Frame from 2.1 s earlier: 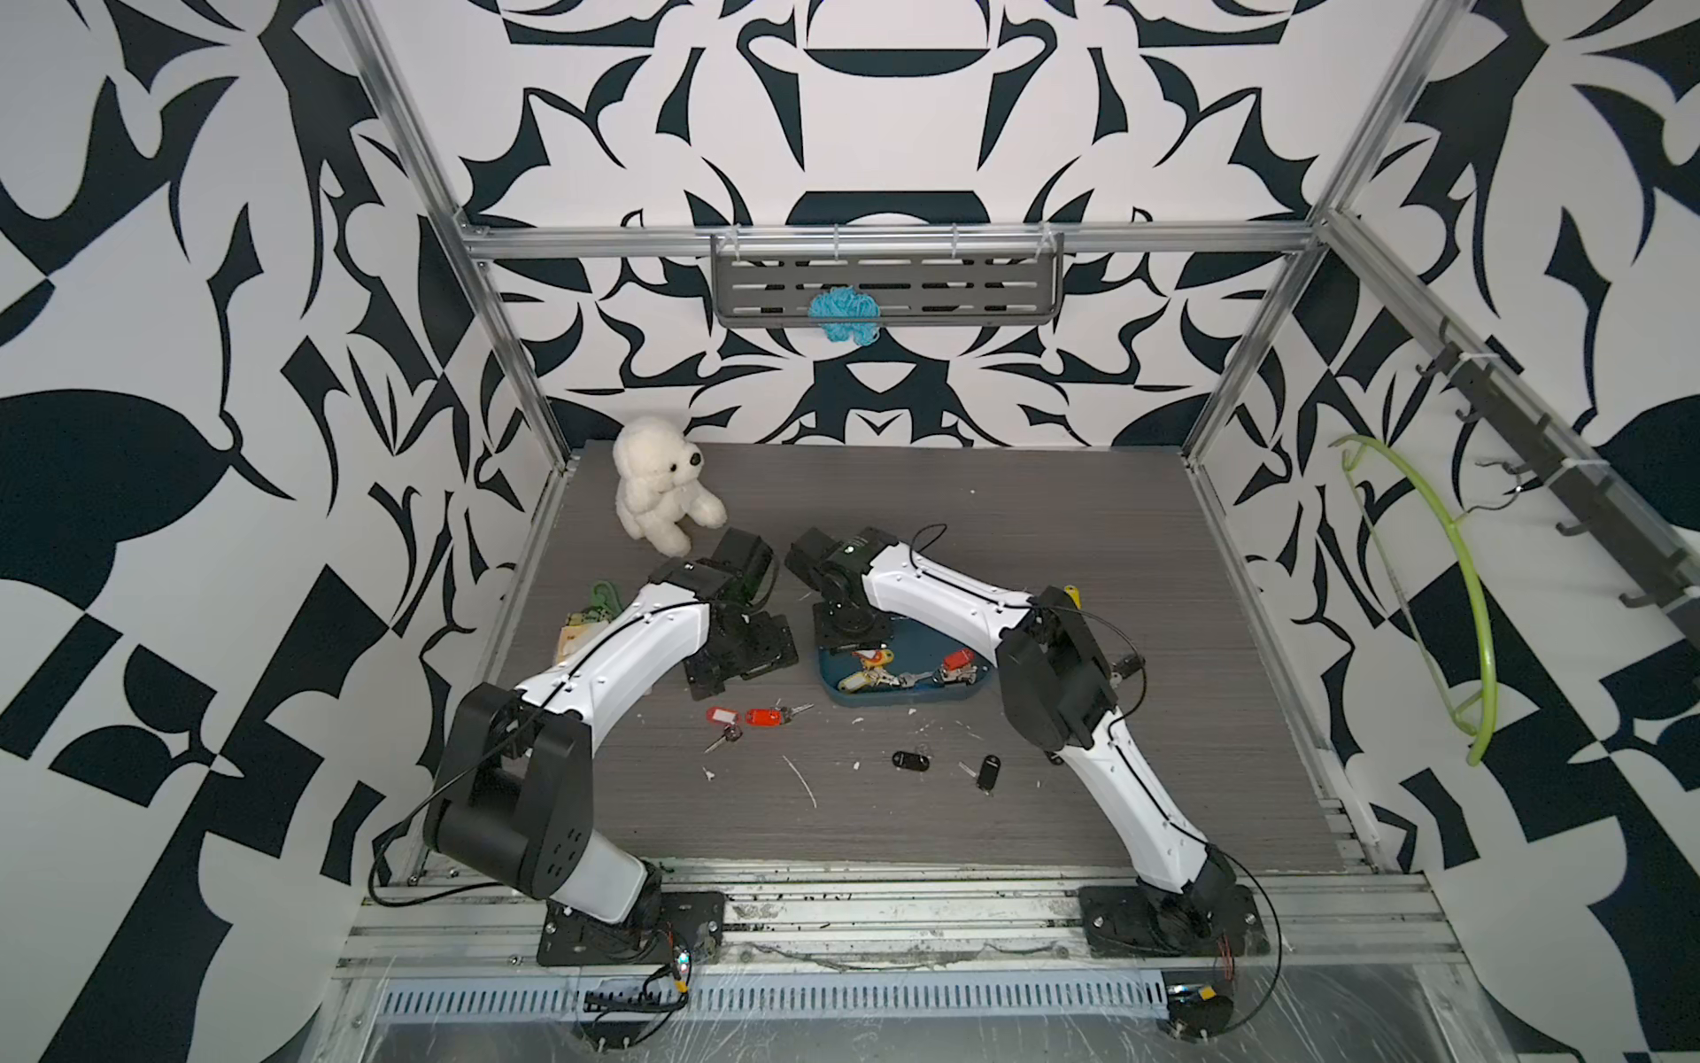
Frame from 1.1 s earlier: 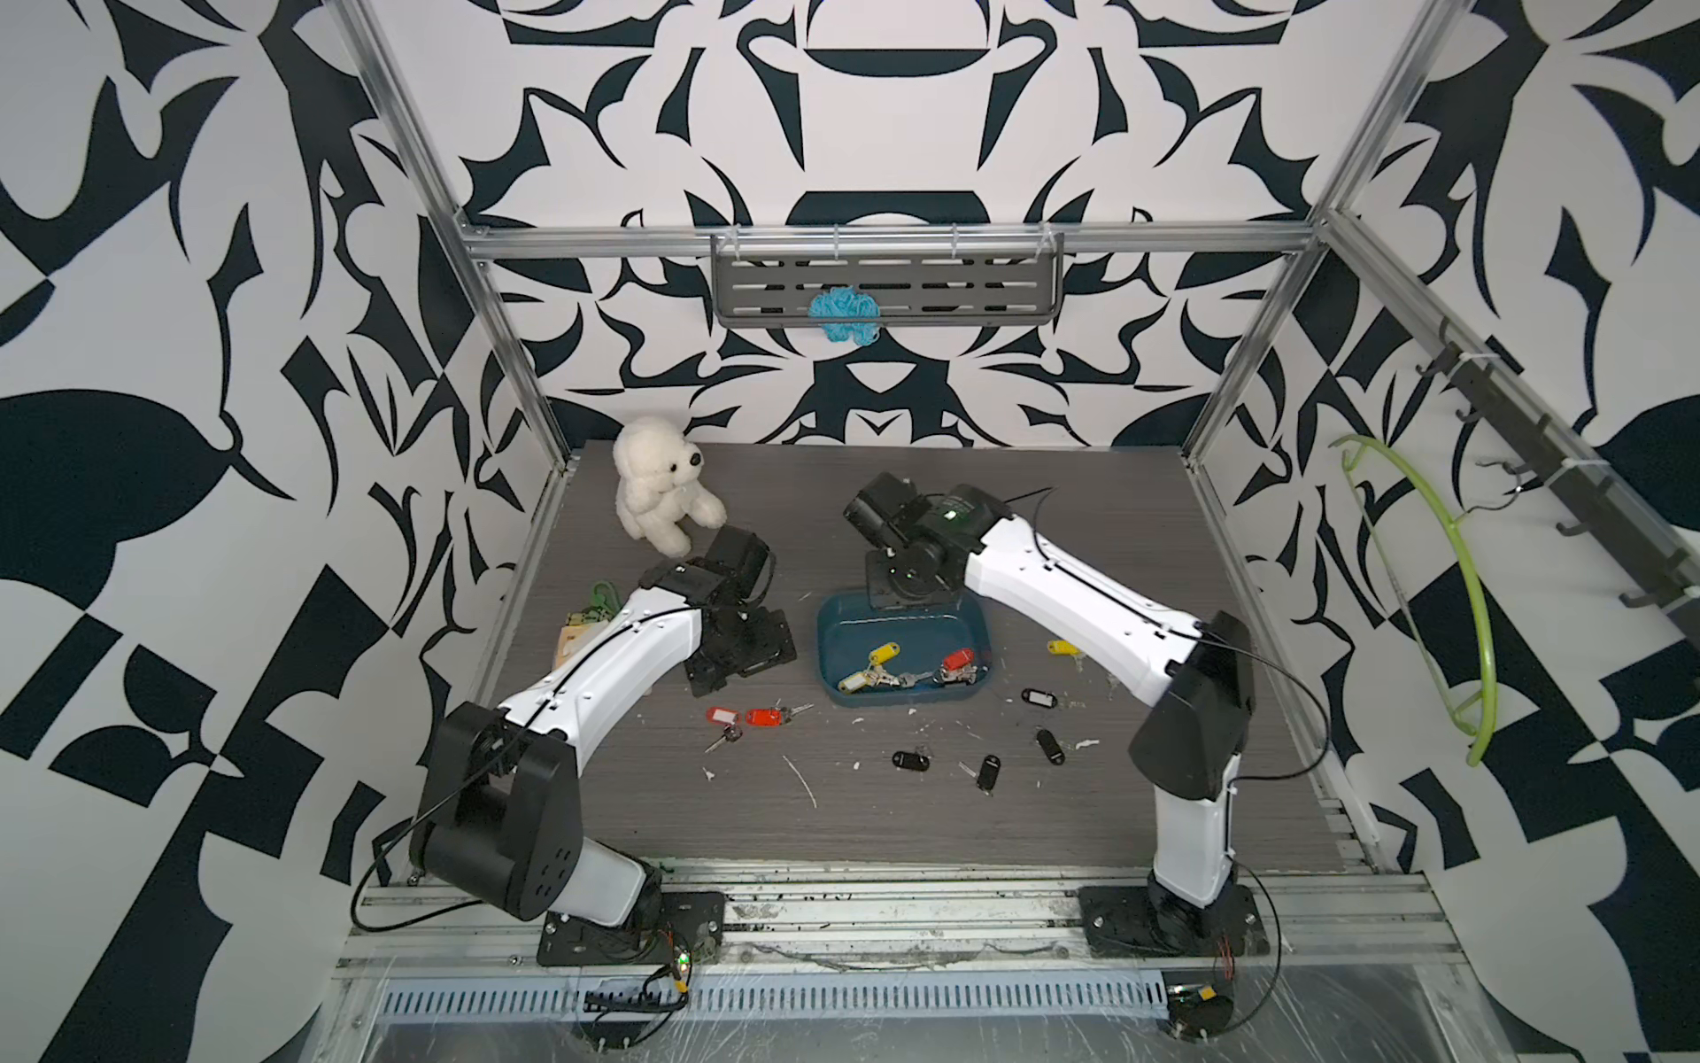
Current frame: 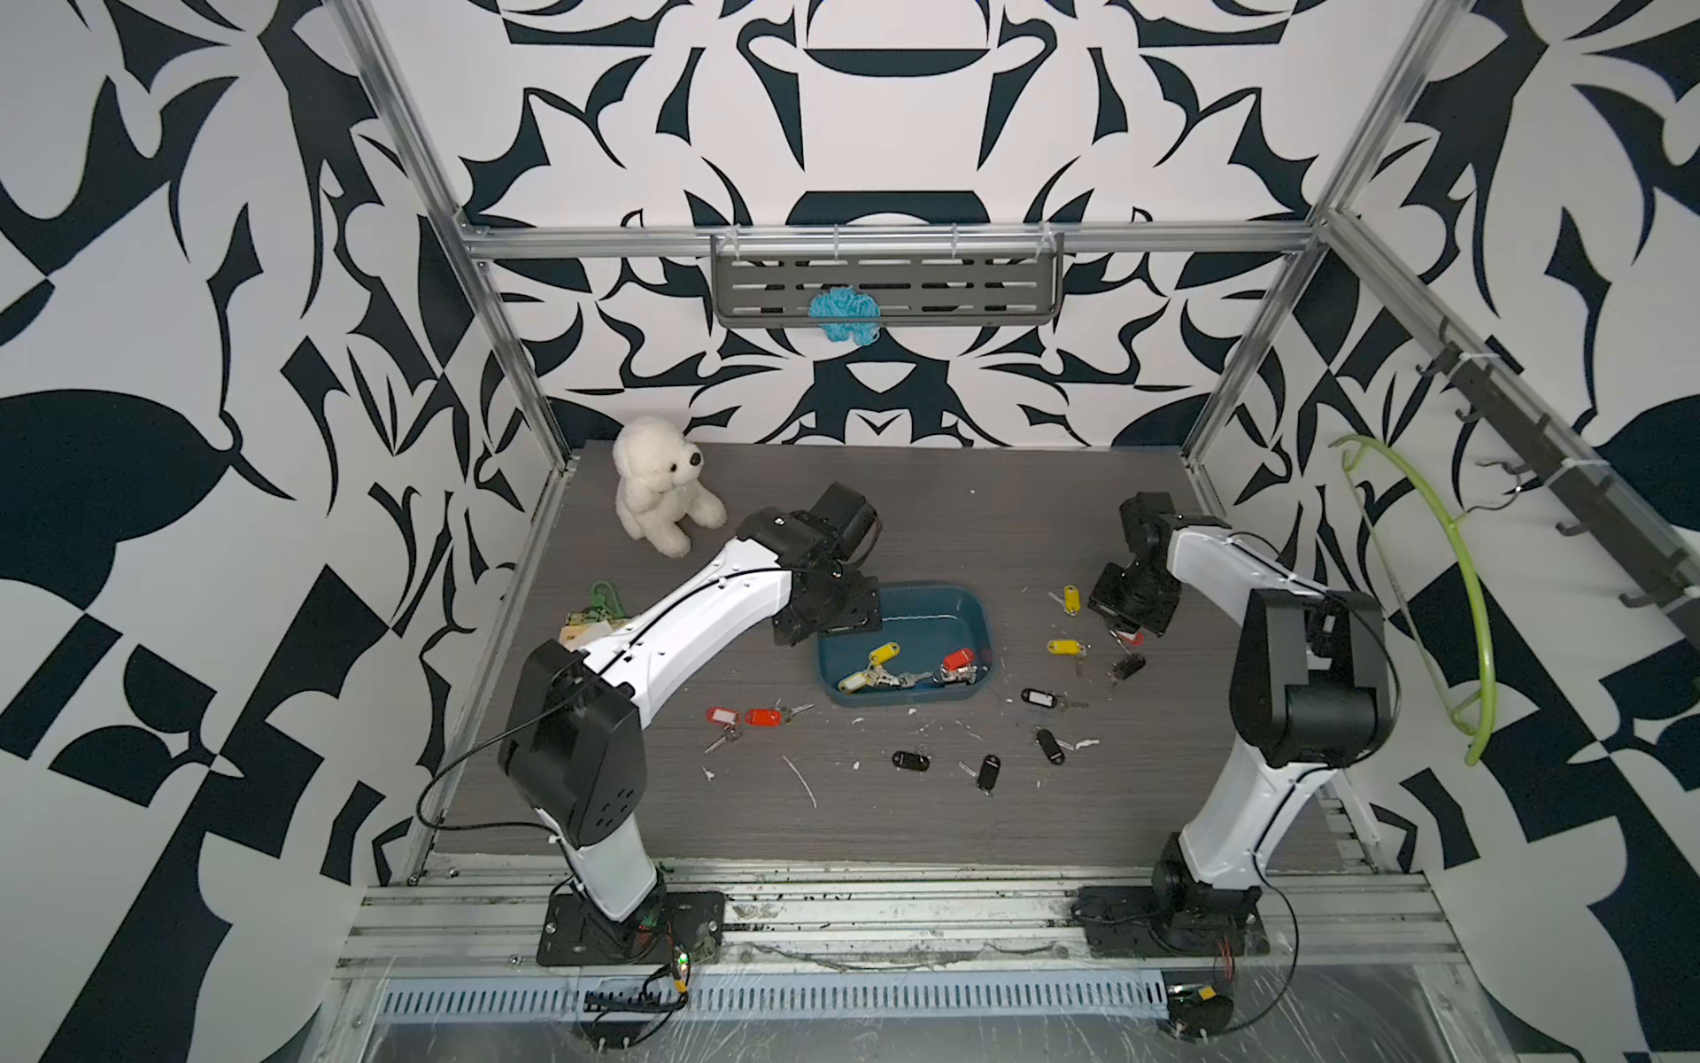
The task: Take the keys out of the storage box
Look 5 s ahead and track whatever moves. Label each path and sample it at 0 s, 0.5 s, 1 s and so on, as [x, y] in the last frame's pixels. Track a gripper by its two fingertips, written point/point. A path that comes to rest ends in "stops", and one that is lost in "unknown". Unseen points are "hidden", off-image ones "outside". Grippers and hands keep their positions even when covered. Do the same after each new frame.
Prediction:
key with cream tag: [858, 680] [858, 680] [858, 680] [858, 680] [858, 680] [850, 678] [848, 680] [841, 657] [717, 627] [725, 643] [752, 646]
key with yellow tag: [882, 654] [882, 654] [882, 654] [882, 654] [880, 658] [879, 662] [882, 668] [854, 646] [723, 622] [731, 638] [754, 640]
robot's left gripper: [808, 633]/[870, 624] [822, 637]/[886, 630] [845, 660]/[899, 657] [862, 658]/[905, 656] [864, 657]/[889, 657] [868, 658]/[881, 658] [870, 659]/[870, 659] [862, 624]/[862, 624] [742, 599]/[742, 599] [741, 616]/[741, 616] [758, 621]/[759, 621]
robot's right gripper: [1112, 626]/[1113, 626] [1096, 604]/[1129, 622] [1069, 623]/[1094, 634] [1065, 633]/[1088, 643] [1065, 633]/[1087, 643] [1065, 634]/[1087, 644] [1068, 635]/[1088, 644] [1068, 636]/[1088, 645] [1059, 632]/[1078, 640] [1051, 636]/[1071, 644] [1048, 644]/[1067, 651]

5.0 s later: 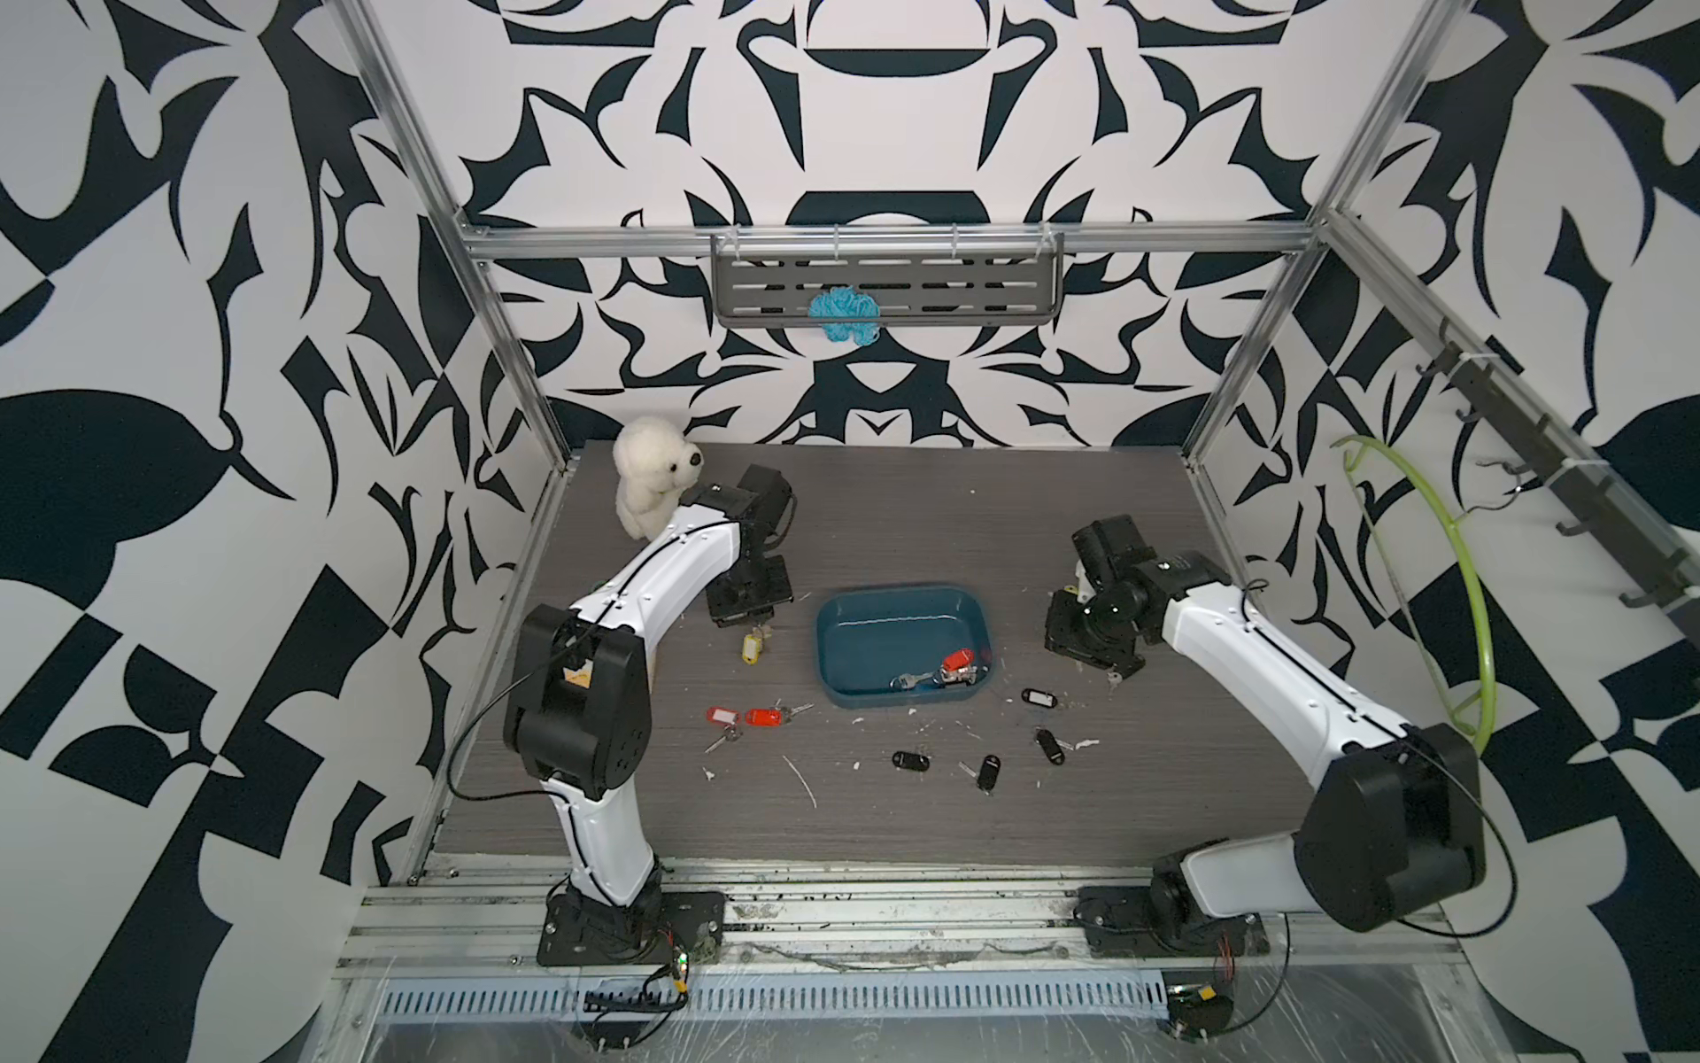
key with cream tag: [752, 646] [765, 617] [869, 611] [877, 640] [883, 642] [889, 643] hidden hidden hidden hidden hidden
key with yellow tag: [754, 640] [768, 611] [874, 611] [885, 640] [891, 653] [897, 665] stops
robot's left gripper: [758, 621]/[759, 621] [778, 588]/[779, 588] [882, 588]/[883, 588] [902, 631]/[903, 631] [860, 652]/[925, 645] [875, 641]/[921, 636] [886, 650]/[907, 649] [891, 639]/[892, 639] [890, 624]/[892, 624] [810, 550]/[811, 550] [745, 605]/[746, 605]
robot's right gripper: [1048, 644]/[1067, 651] [1047, 650]/[1067, 657] [1048, 651]/[1067, 658] [1047, 656]/[1067, 663] [1044, 656]/[1064, 663] [1043, 656]/[1063, 663] [1043, 658]/[1062, 665] [1042, 659]/[1062, 666] [1041, 659]/[1060, 666] [1036, 661]/[1055, 668] [997, 644]/[1020, 649]

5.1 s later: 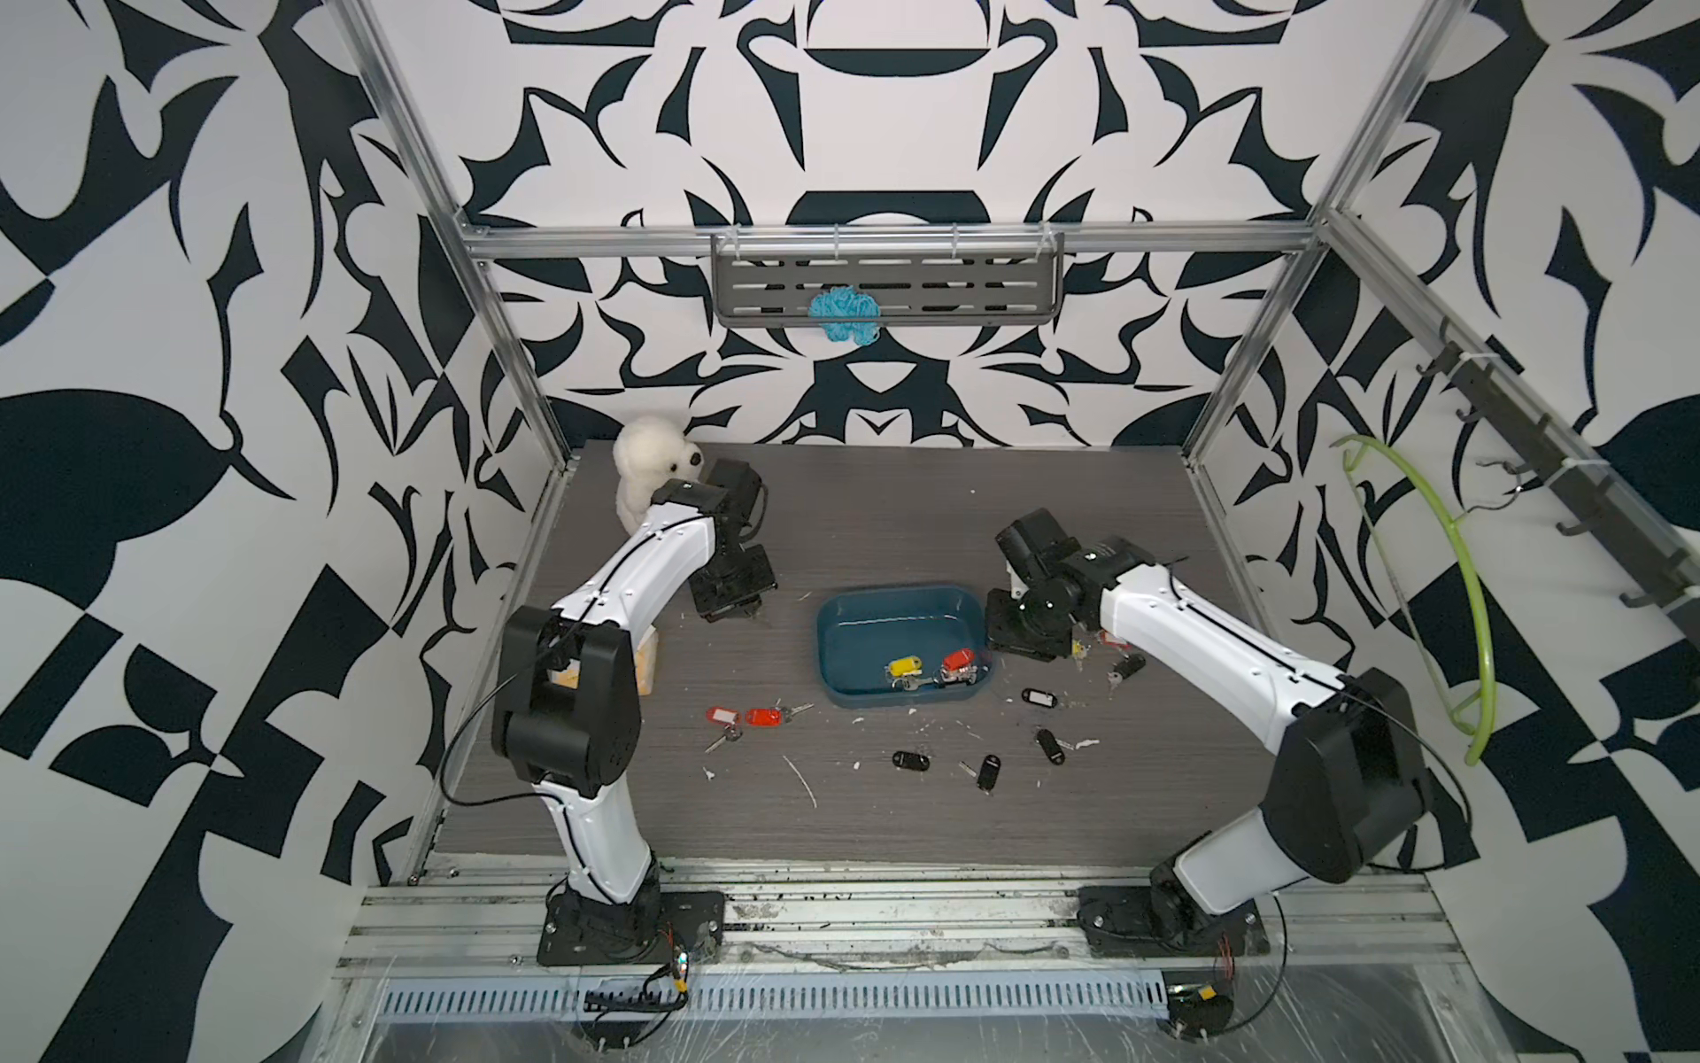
key with blue tag: [914, 680] [914, 680] [914, 680] [914, 681] [915, 683] [916, 685] [924, 703] stops
robot's left gripper: [750, 612]/[750, 612] [726, 638]/[786, 614] [730, 597]/[790, 573] [752, 557]/[809, 536] [756, 565]/[812, 545] [760, 567]/[815, 547] [762, 572]/[816, 552] [762, 579]/[816, 559] stops
robot's right gripper: [986, 643]/[1010, 648] [950, 637]/[982, 641] [896, 657]/[935, 659] [855, 652]/[891, 654] [860, 661]/[894, 662] [866, 661]/[896, 662] [878, 676]/[904, 676] [878, 676]/[911, 676] [877, 709]/[909, 708] [887, 707]/[893, 706] [889, 665]/[890, 665]

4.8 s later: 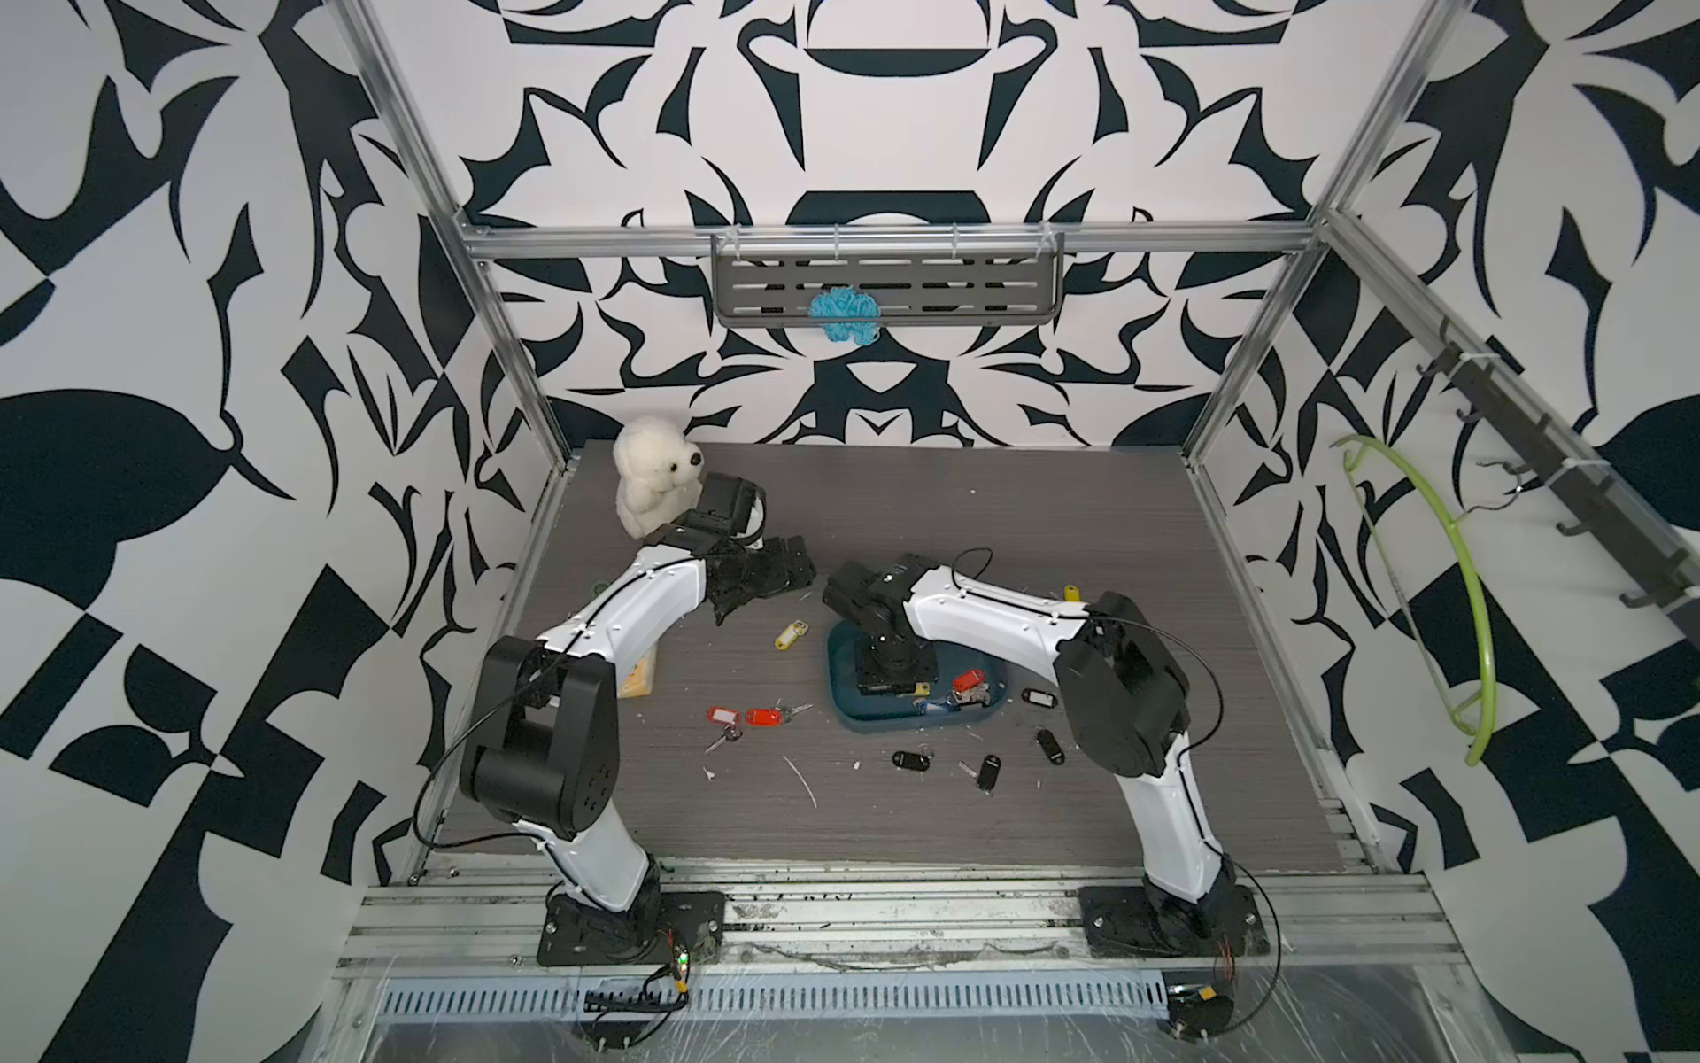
key with blue tag: [935, 704] [935, 704] [935, 704] [935, 704] [935, 704] [935, 704] [935, 704] [926, 689] hidden hidden [1137, 632]
robot's right gripper: [892, 691]/[893, 691] [875, 668]/[907, 666] [877, 693]/[911, 691] [881, 687]/[901, 685] [893, 684]/[893, 684] [886, 679]/[919, 676] [891, 716]/[927, 713] [908, 703]/[909, 703] [902, 658]/[903, 658] [922, 647]/[923, 647] [1085, 607]/[1086, 608]

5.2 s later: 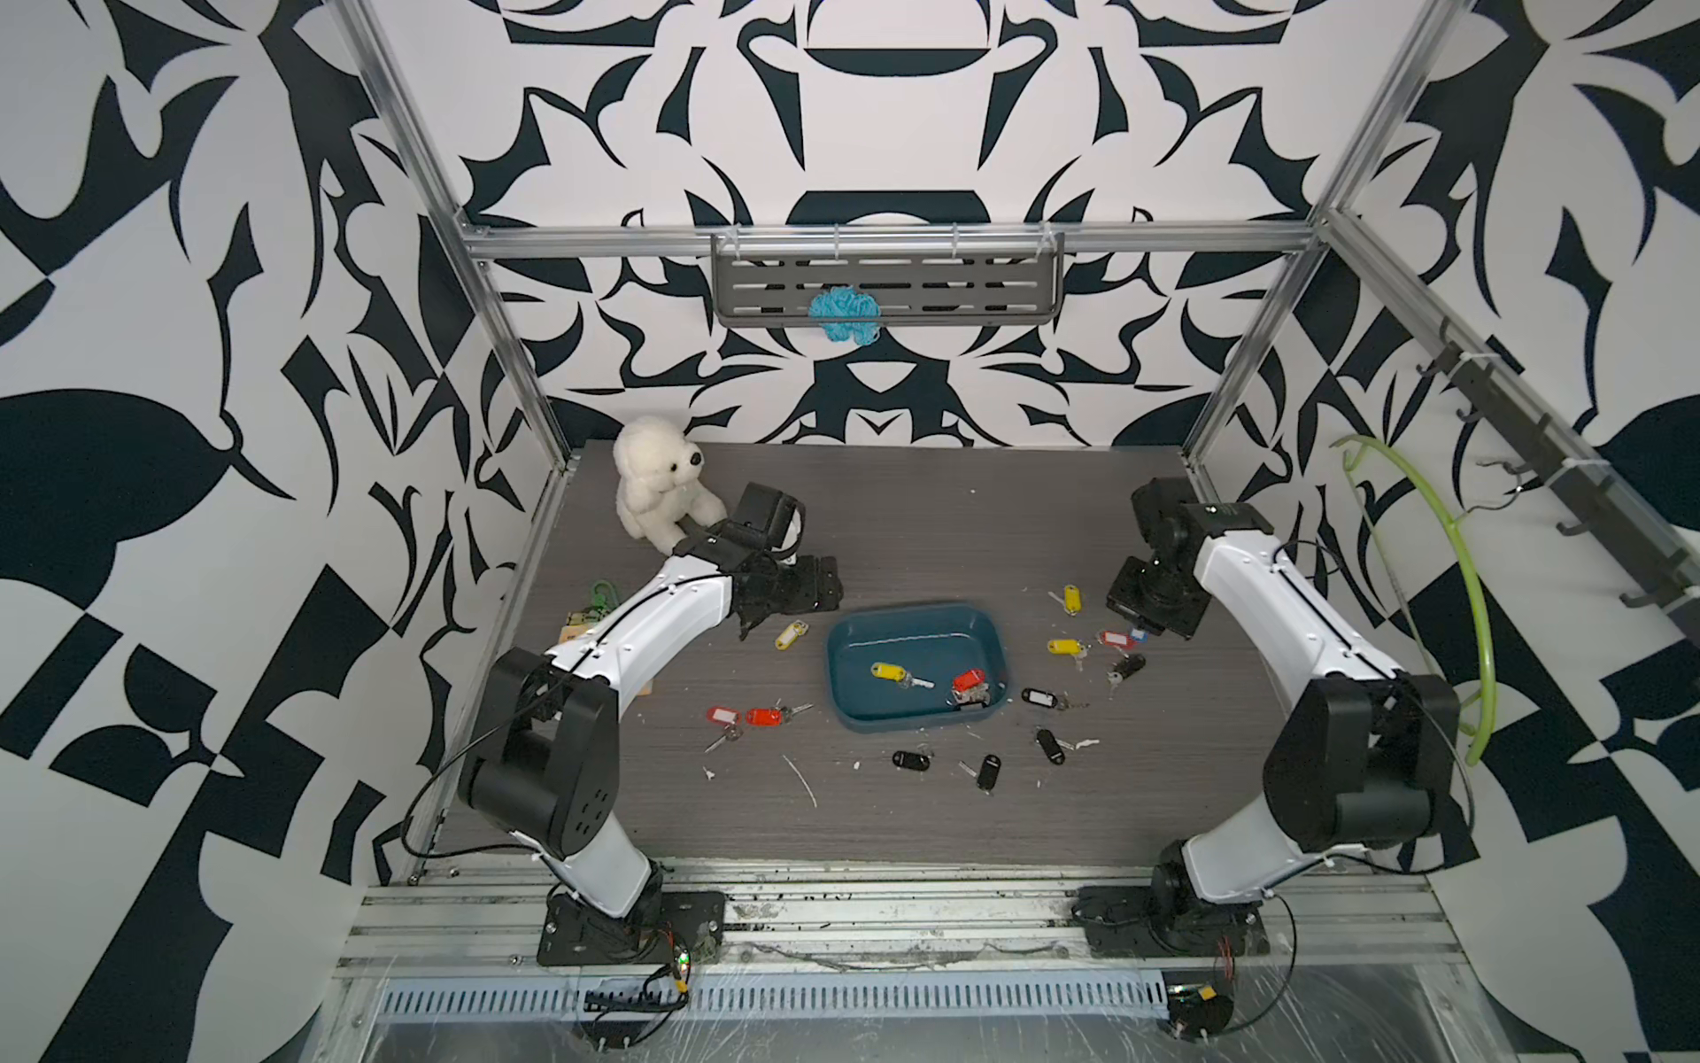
key with yellow tag: [895, 675] [895, 675] [895, 675] [895, 675] [895, 675] [895, 675] [903, 672] [908, 665] [914, 637] [856, 621] [766, 612]
key with blue tag: [1137, 632] [1126, 593] [1118, 595] hidden [1110, 590] [1110, 590] [1110, 590] [1110, 590] [1110, 590] hidden hidden
robot's left gripper: [784, 602]/[841, 594] [802, 608]/[861, 606] [814, 613]/[875, 616] [870, 620]/[925, 641] [882, 666]/[912, 683] [887, 673]/[910, 687] [891, 674]/[908, 684] [900, 679]/[900, 679] [902, 636]/[902, 637] [808, 576]/[809, 576] [753, 611]/[754, 611]
robot's right gripper: [1136, 625]/[1137, 625] [1131, 589]/[1132, 590] [1101, 594]/[1130, 616] [1055, 607]/[1082, 622] [1062, 645]/[1083, 657] [1063, 643]/[1082, 653] [1065, 645]/[1081, 655] [1067, 647]/[1082, 656] [1071, 648]/[1086, 656] [1036, 652]/[1051, 659] [975, 643]/[991, 647]

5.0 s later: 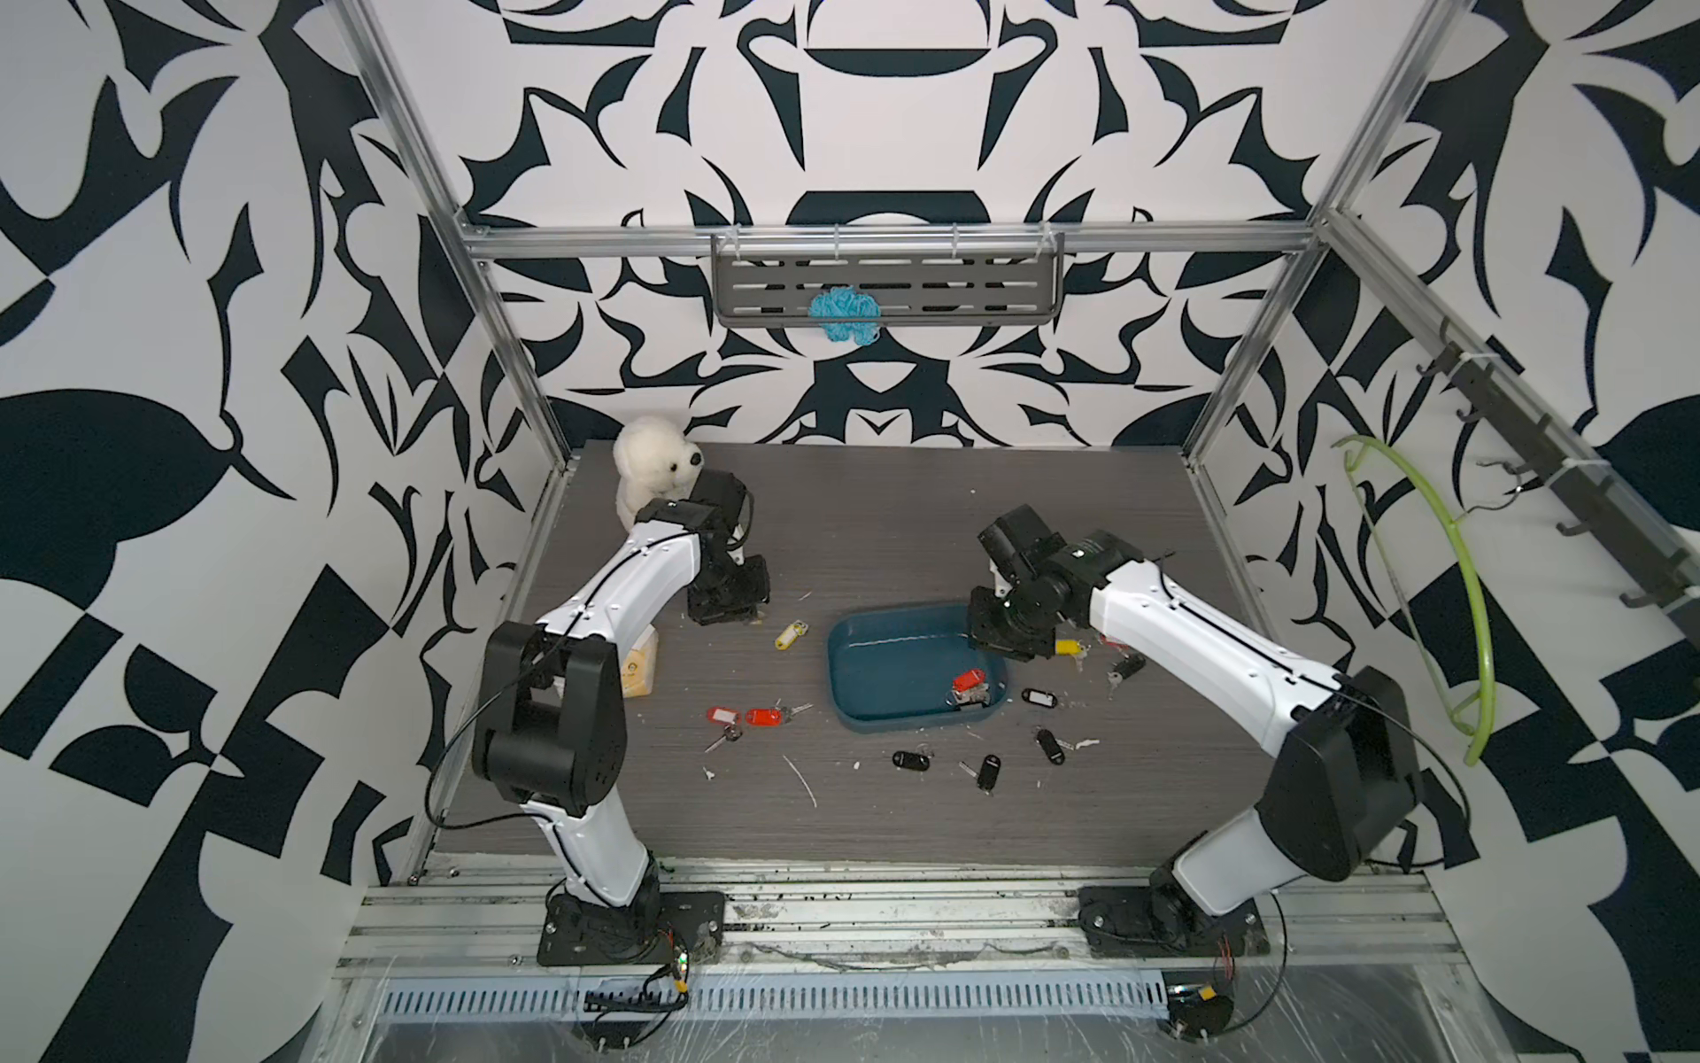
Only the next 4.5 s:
robot's left gripper: [752, 614]/[753, 614] [733, 638]/[762, 629] stops
robot's right gripper: [971, 643]/[989, 647] [970, 653]/[988, 656] [966, 682]/[983, 682] [955, 705]/[971, 703] [949, 693]/[961, 692] [917, 628]/[932, 627] [923, 674]/[960, 672] [916, 663]/[941, 663] [914, 659]/[931, 659] [920, 659]/[921, 659]

